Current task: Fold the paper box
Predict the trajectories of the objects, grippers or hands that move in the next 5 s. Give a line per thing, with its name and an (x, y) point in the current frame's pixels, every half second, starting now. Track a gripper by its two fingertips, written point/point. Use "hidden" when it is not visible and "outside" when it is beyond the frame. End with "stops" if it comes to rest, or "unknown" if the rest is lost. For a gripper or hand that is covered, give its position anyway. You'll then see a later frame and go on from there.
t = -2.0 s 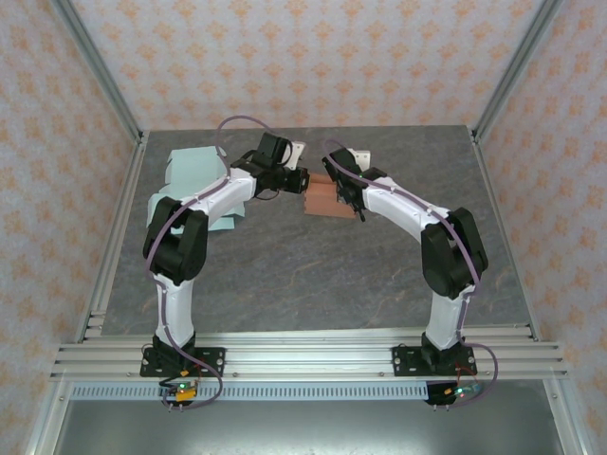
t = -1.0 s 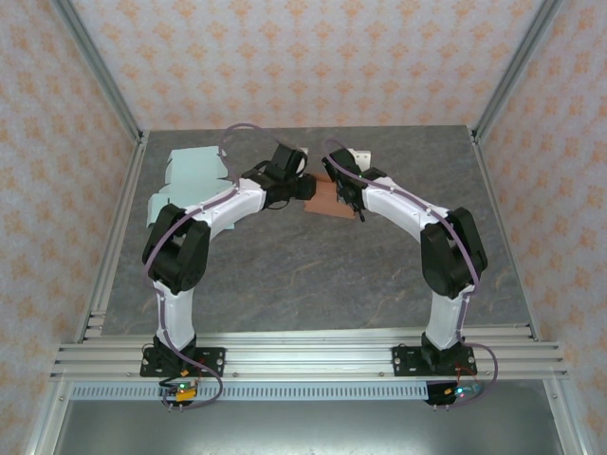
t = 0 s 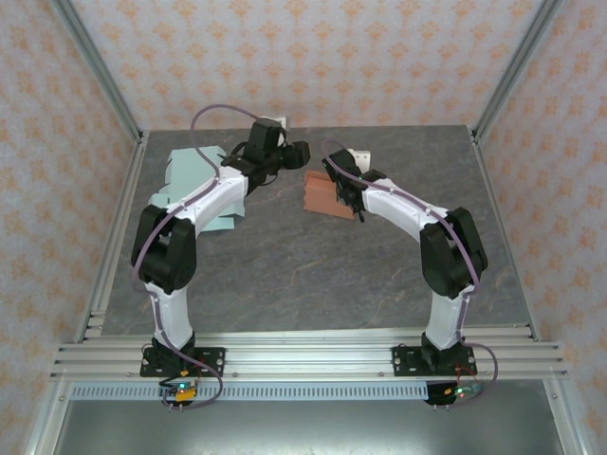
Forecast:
salmon-orange paper box: (330, 195) (329, 197) (332, 219) (337, 231) (337, 231) (337, 231) (337, 231) (321, 231) (301, 231) stops
robot's left gripper: (286, 152)/(304, 150) (300, 174)/(312, 173) (292, 196)/(301, 196) (283, 183)/(298, 182) (282, 188)/(296, 187) (283, 200)/(300, 198) (301, 224)/(318, 232) (298, 227)/(315, 238) (258, 200)/(279, 202) (261, 230)/(280, 230) (270, 230)/(288, 229)
robot's right gripper: (360, 188)/(360, 188) (359, 187)/(359, 187) (356, 196)/(361, 196) (341, 193)/(362, 189) (347, 211)/(370, 210) (353, 202)/(379, 199) (350, 199)/(371, 205) (348, 226)/(367, 236) (307, 235)/(325, 245) (312, 221)/(331, 226) (311, 217)/(332, 221)

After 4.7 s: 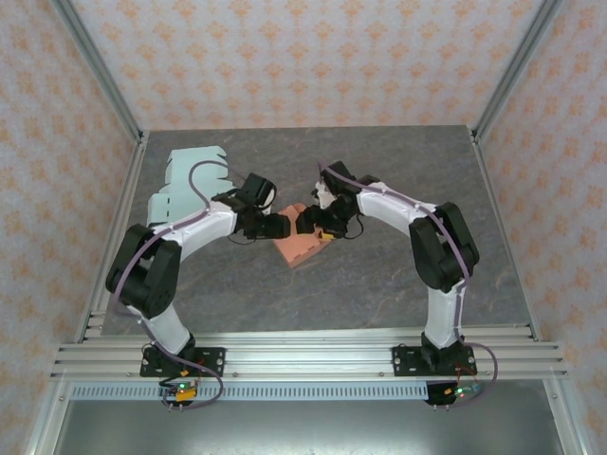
salmon-orange paper box: (301, 235) (303, 230) (303, 228) (302, 227) stops
robot's left gripper: (267, 233)/(285, 232) (272, 225)/(290, 225) (274, 226)/(292, 227) (274, 225)/(292, 225) (276, 224)/(294, 225) (276, 224)/(294, 224) (277, 223)/(295, 223) stops
robot's right gripper: (300, 233)/(319, 236) (315, 214)/(336, 218) (305, 214)/(323, 220) (298, 212)/(315, 217) (310, 199)/(328, 206) (291, 193)/(306, 200) (312, 188)/(328, 196) (295, 200)/(310, 205) (316, 205)/(329, 211) (303, 215)/(316, 220) (306, 195)/(319, 202)

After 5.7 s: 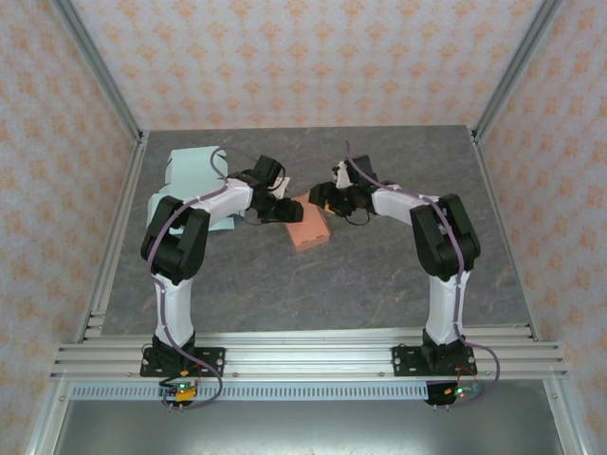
salmon-orange paper box: (305, 222) (305, 222) (306, 220) (307, 223) (310, 225) (305, 218) (303, 213) (320, 218) (324, 220) (350, 199) (356, 192)
robot's left gripper: (281, 221)/(299, 220) (282, 221)/(300, 220) (285, 219)/(302, 217) (289, 221)/(298, 219) (293, 222)/(296, 221) (286, 215)/(288, 215) (287, 209)/(291, 207) (253, 201)/(260, 195) (221, 185)/(233, 178) (216, 186)/(228, 179) (164, 215)/(177, 202)
robot's right gripper: (309, 200)/(322, 206) (315, 225)/(329, 230) (317, 225)/(333, 229) (324, 212)/(339, 221) (317, 201)/(328, 216) (314, 191)/(321, 208) (280, 170)/(287, 184) (295, 195)/(316, 200) (271, 250)/(290, 241) (364, 216)/(387, 213) (312, 203)/(335, 198)

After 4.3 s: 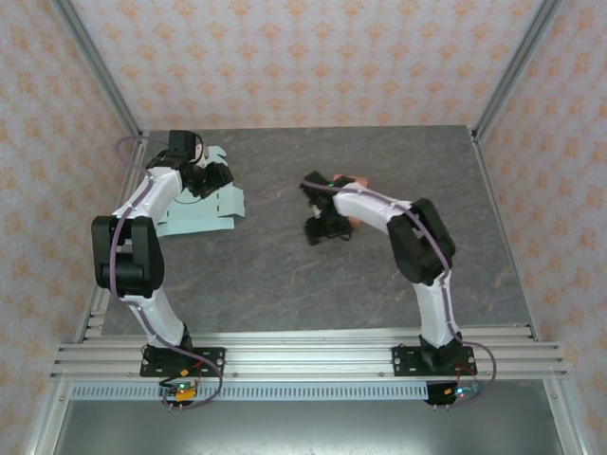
salmon-orange paper box: (348, 201) (353, 195) (359, 191) (366, 185) (370, 182) stops
mint-green paper box blank: (196, 191) (196, 191) (196, 191) (196, 191) (197, 192) (198, 192) (198, 193) (198, 192) (201, 184) (253, 171) hidden
robot's left gripper: (218, 187)/(230, 180) (195, 190)/(208, 181) (156, 230)/(169, 216) (159, 237)/(171, 223) (163, 219)/(174, 206) (190, 236)/(199, 224) (193, 237)/(201, 224) (168, 208)/(179, 195) (173, 215)/(185, 204) (159, 180)/(172, 166) (195, 196)/(204, 181)
robot's right gripper: (316, 241)/(337, 234) (356, 194)/(380, 194) (324, 211)/(345, 208) (360, 196)/(382, 197) (259, 180)/(273, 193) (238, 190)/(241, 208) (241, 197)/(242, 214) (237, 202)/(238, 215) (240, 194)/(240, 194) (281, 172)/(281, 172) (279, 165)/(282, 164)

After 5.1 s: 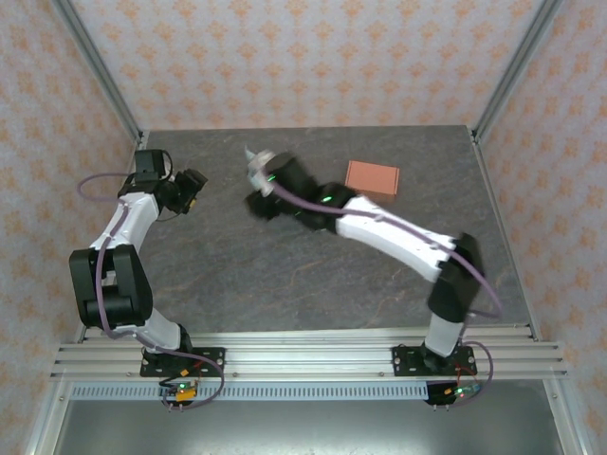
mint-green paper box blank: hidden hidden (282, 214) (283, 214) (303, 237) (299, 234) (297, 232) (300, 234) (308, 240) (316, 245) (325, 243)
robot's left gripper: (195, 198)/(204, 183) (196, 226)/(208, 212) (228, 243)/(241, 233) (217, 214)/(232, 203) (209, 187)/(223, 177) (239, 194)/(252, 186) (255, 201)/(268, 195) (259, 208)/(271, 202) (258, 221)/(270, 213) (225, 194)/(235, 183) (254, 207)/(265, 201)
robot's right gripper: (251, 198)/(263, 190) (294, 188)/(313, 181) (320, 225)/(338, 224) (324, 211)/(329, 210) (330, 207)/(330, 206) (290, 196)/(293, 180) (330, 194)/(346, 189) (331, 212)/(343, 210) (330, 215)/(334, 214) (327, 205)/(327, 205) (335, 192)/(335, 192)

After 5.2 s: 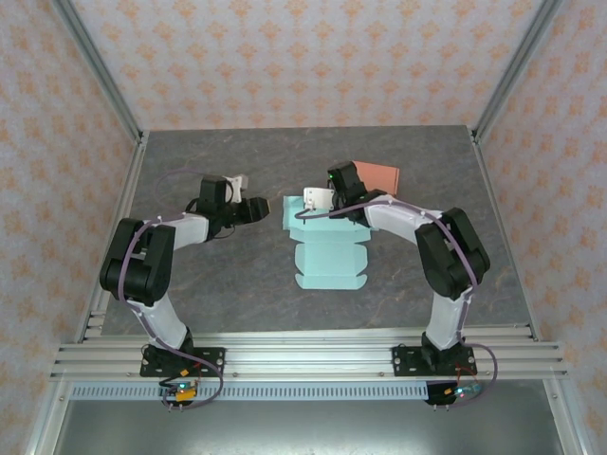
mint-green paper box blank: (330, 241) (328, 236) (334, 230) (340, 224) (308, 201) (311, 213) (315, 222) (304, 233) (297, 243) (300, 244) (301, 247)
robot's left gripper: (257, 210)/(269, 207) (265, 217)/(275, 218) (273, 221)/(284, 223) (283, 223)/(294, 227) (267, 185)/(281, 191) (266, 200)/(279, 205) (276, 210)/(286, 214) (277, 211)/(283, 213) (278, 214)/(282, 216) (281, 217)/(286, 220) (283, 219)/(290, 224)
robot's right gripper: (331, 195)/(331, 195) (324, 192)/(324, 192) (322, 197)/(322, 197) (325, 190)/(325, 190) (304, 167)/(304, 167) (307, 186)/(307, 186) (303, 194)/(303, 194) (303, 205)/(304, 202) (301, 213)/(312, 196) (295, 208)/(306, 202) (293, 211)/(299, 208)

